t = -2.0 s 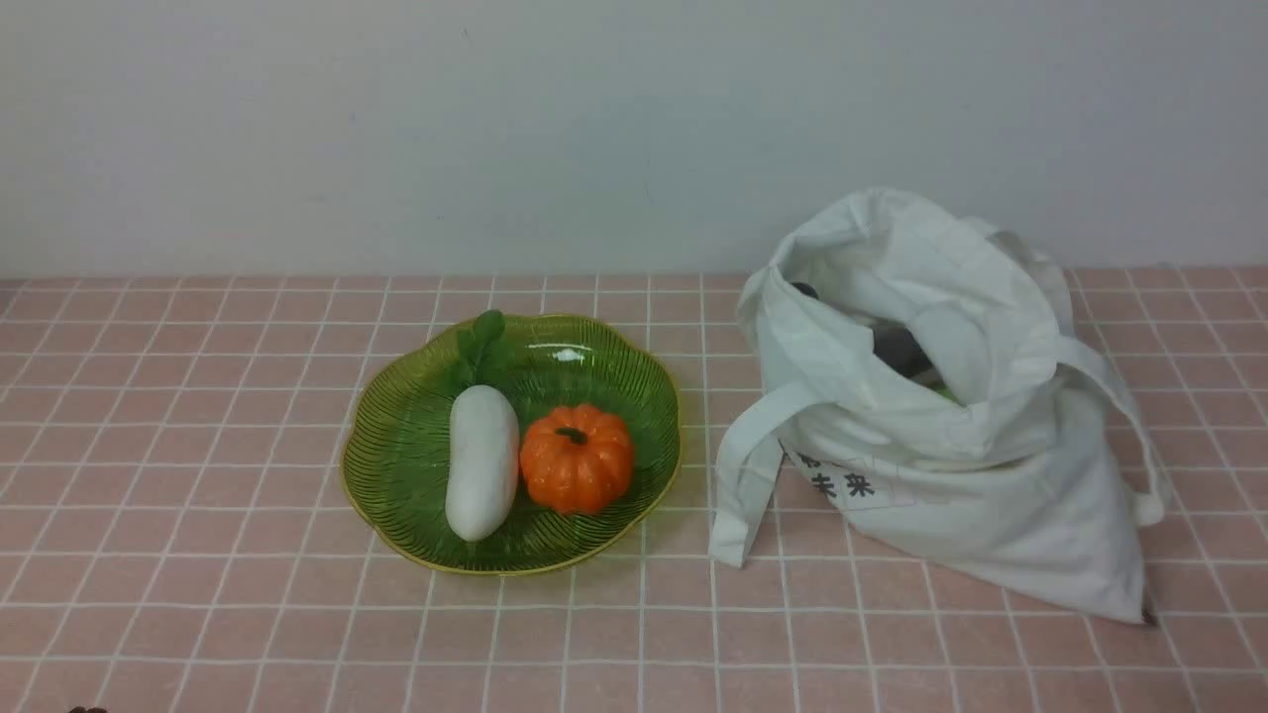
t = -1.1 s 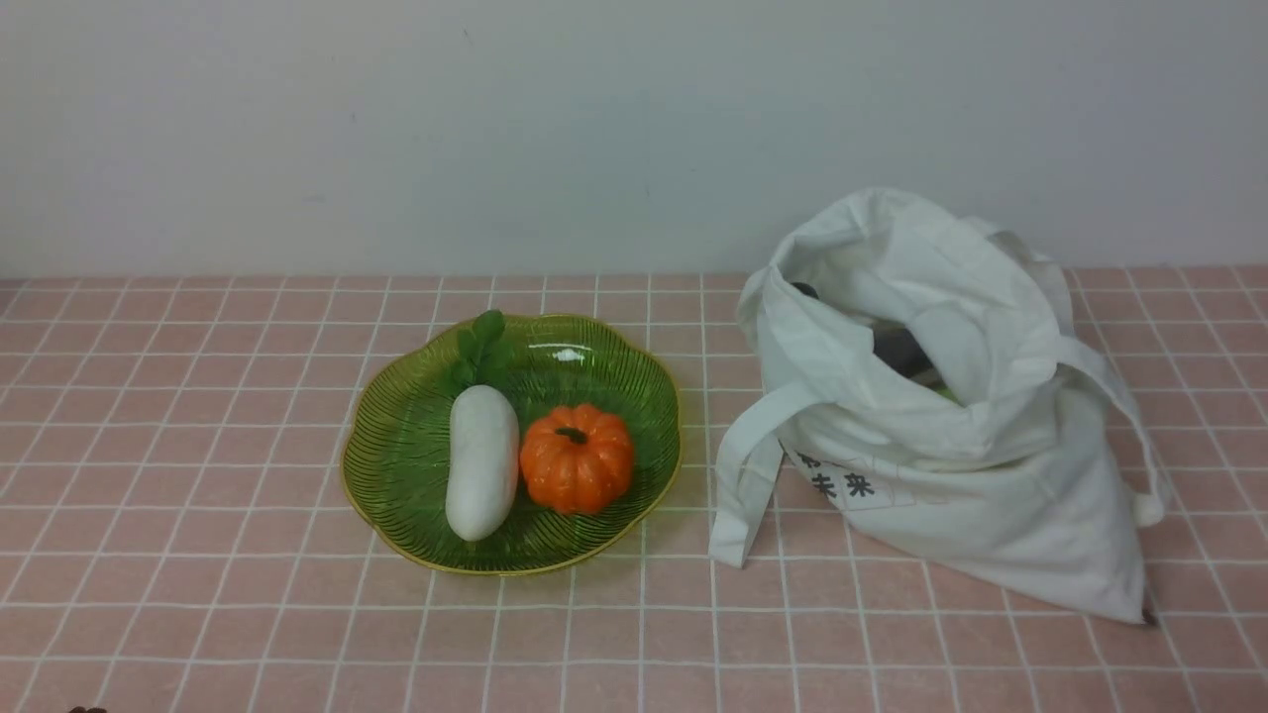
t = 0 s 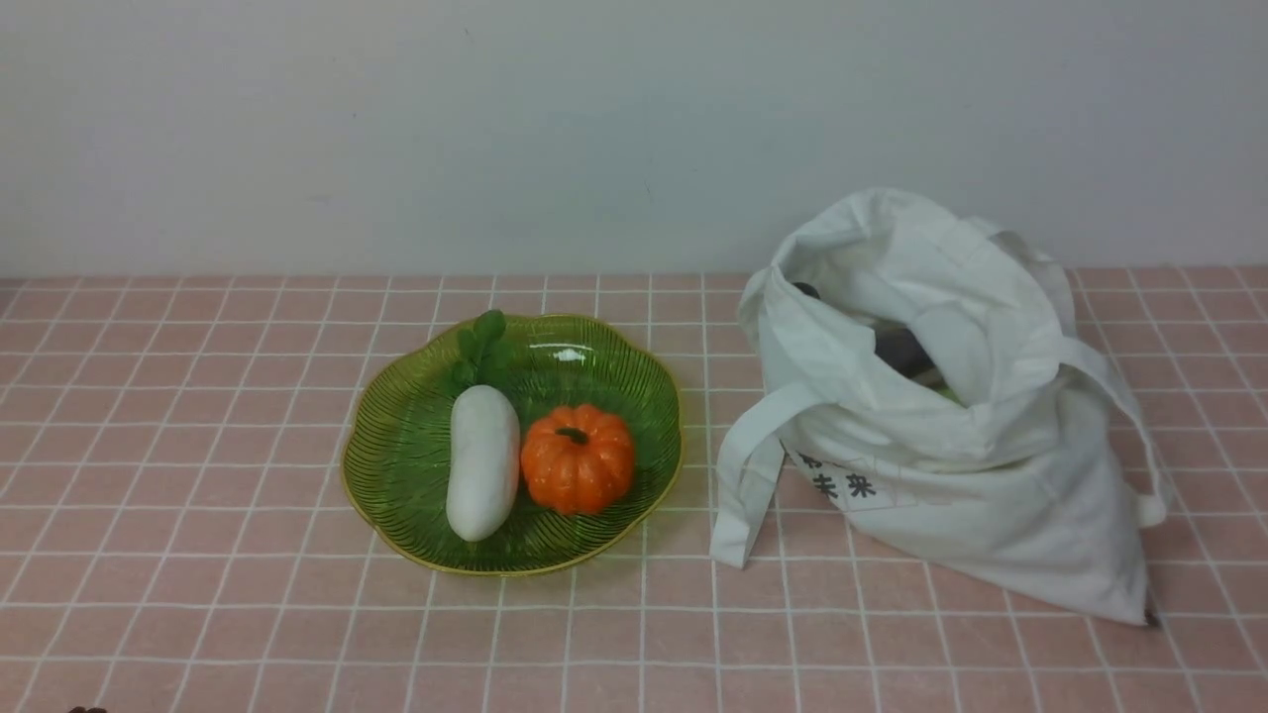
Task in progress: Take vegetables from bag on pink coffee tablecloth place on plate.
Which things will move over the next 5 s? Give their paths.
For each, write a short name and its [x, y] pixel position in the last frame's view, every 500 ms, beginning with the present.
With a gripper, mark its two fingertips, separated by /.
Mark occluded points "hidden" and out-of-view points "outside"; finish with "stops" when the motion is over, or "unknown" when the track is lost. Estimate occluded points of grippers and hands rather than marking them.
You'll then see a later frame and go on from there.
robot's right gripper: outside outside [1076, 222]/[1076, 222] [931, 296]/[941, 300] [844, 330]/[904, 366] [850, 338]/[910, 378] [850, 345]/[894, 373] [967, 171]/[969, 172] [910, 245]/[916, 247] [867, 338]/[928, 356] [868, 377]/[919, 390]

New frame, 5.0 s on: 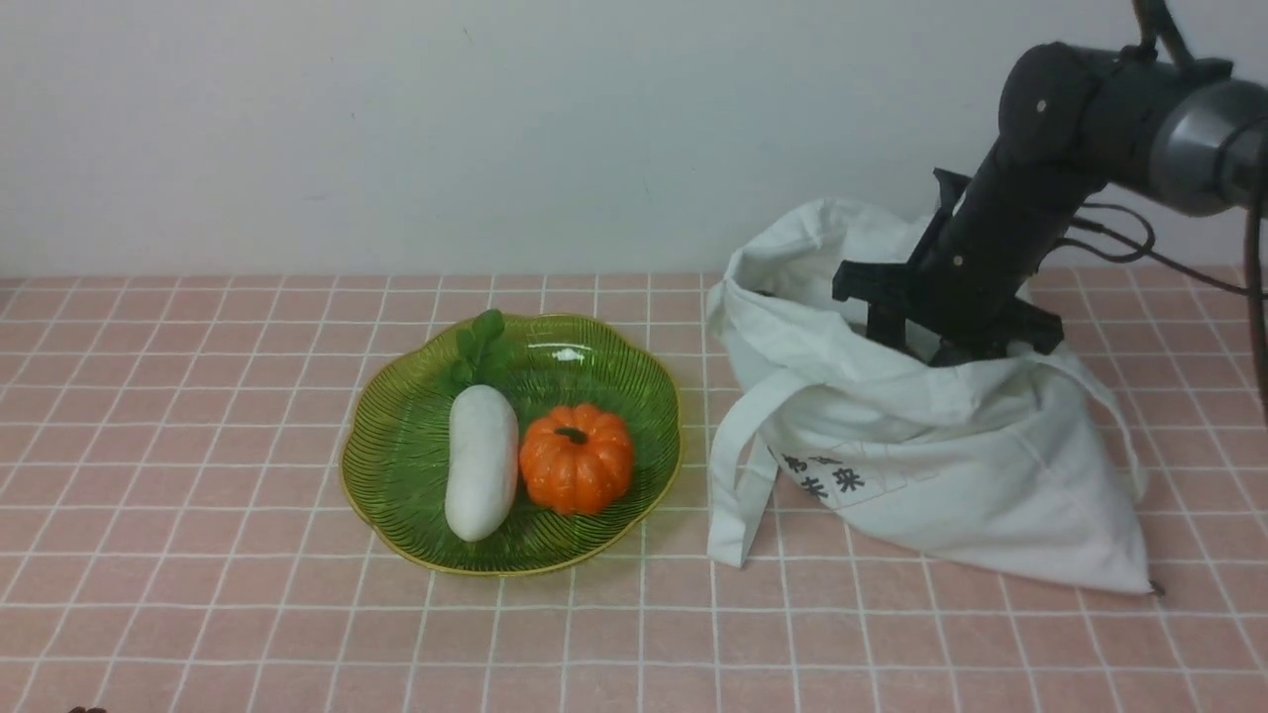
purple eggplant: hidden [1002, 202] [953, 265] [887, 277] [735, 276] [616, 348] [618, 380] [598, 398] stops
white cloth bag: [935, 404] [962, 297] [932, 286] [918, 292] stops
robot's right gripper: [868, 377]/[919, 390] [967, 208]/[1024, 220] [929, 239]/[981, 255] [872, 317]/[922, 330] [690, 284]/[739, 287] [585, 342]/[629, 334] [592, 393]/[641, 374] [670, 130]/[707, 119] outside outside outside

